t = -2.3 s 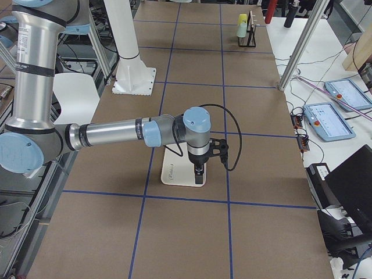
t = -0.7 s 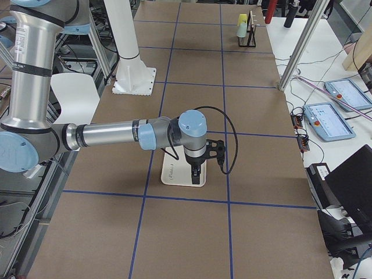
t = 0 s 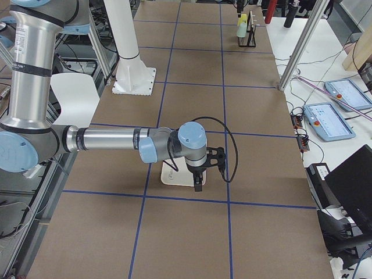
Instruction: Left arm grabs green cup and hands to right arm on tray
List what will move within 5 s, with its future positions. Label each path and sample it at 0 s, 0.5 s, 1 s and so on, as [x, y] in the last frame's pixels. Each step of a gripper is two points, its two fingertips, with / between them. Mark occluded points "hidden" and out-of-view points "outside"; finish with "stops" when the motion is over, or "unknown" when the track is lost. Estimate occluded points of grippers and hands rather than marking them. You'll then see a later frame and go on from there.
pale green cup: [242, 30] [242, 30] [242, 29] [243, 29] [243, 28] [239, 24] [235, 20] [229, 17] [219, 21] [209, 25] [200, 28]
robot's left gripper: [241, 12]/[239, 18] [246, 19]/[245, 26] [244, 23]/[242, 30] [242, 24]/[241, 30] [243, 24]/[242, 28] [241, 16]/[240, 20] [235, 8]/[235, 12] [228, 14]/[230, 15] [218, 23]/[222, 20] [205, 29]/[210, 22] [195, 28]/[201, 20]
robot's right gripper: [199, 167]/[199, 187] [199, 166]/[200, 186] [199, 165]/[201, 185] [199, 164]/[200, 184] [199, 164]/[200, 184] [199, 164]/[200, 183] [200, 161]/[202, 180] [202, 144]/[205, 163] [214, 116]/[217, 134] [217, 78]/[217, 96] [213, 51]/[211, 68]

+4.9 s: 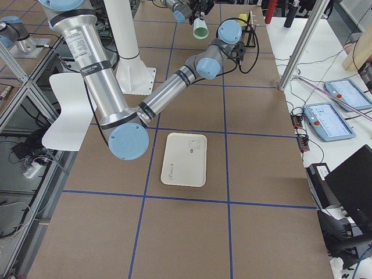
pale green cup: [201, 28] [199, 24] [198, 19] [198, 17] [198, 15] [196, 16] [194, 17] [192, 18] [191, 19] [191, 28] [193, 44]
robot's left gripper: [196, 29]/[202, 21] [195, 26]/[202, 17] [193, 21]/[200, 12] [194, 16]/[200, 7] [193, 17]/[200, 7] [190, 19]/[197, 10] [188, 20]/[195, 10] [187, 20]/[195, 11] [188, 22]/[196, 13] [188, 23]/[198, 9] [195, 21]/[205, 7]
robot's right gripper: [213, 54]/[212, 71] [211, 42]/[207, 59] [207, 30]/[202, 47] [202, 27]/[198, 44] [195, 23]/[191, 39] [194, 21]/[191, 37] [194, 22]/[191, 37] [191, 22]/[189, 32] [189, 26]/[189, 27] [190, 27]/[189, 28] [191, 44]/[191, 45]

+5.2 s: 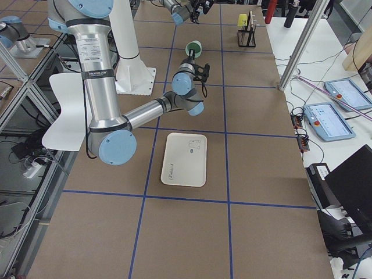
pale green cup: [194, 49] [203, 89] [200, 108] [196, 126] [192, 143] [187, 149] [188, 153] stops
robot's left gripper: [198, 23]/[208, 9] [208, 24]/[214, 15] [214, 21]/[219, 18] [213, 13]/[216, 15] [212, 12]/[215, 15] [211, 12]/[214, 14] [211, 12]/[214, 14] [211, 11]/[213, 14] [205, 3]/[204, 8] outside outside
robot's right gripper: [193, 55]/[193, 56] [203, 95]/[203, 95] [209, 125]/[209, 126] [206, 148]/[206, 149] [195, 148]/[195, 149] [187, 154]/[187, 154] [189, 153]/[189, 155] [194, 140]/[195, 155] [199, 137]/[200, 155] [197, 146]/[199, 165] [199, 148]/[201, 167]

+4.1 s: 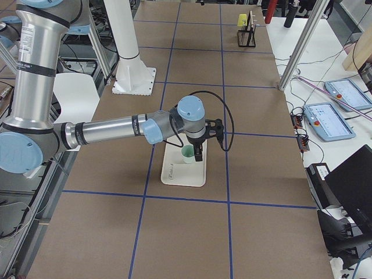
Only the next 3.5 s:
robot's left gripper: [205, 0]/[203, 6] outside outside outside outside stops
robot's right gripper: [199, 139]/[200, 157] [198, 147]/[199, 166] [199, 148]/[201, 167] [196, 155]/[198, 174] [194, 156]/[197, 176] [198, 155]/[201, 175] stops

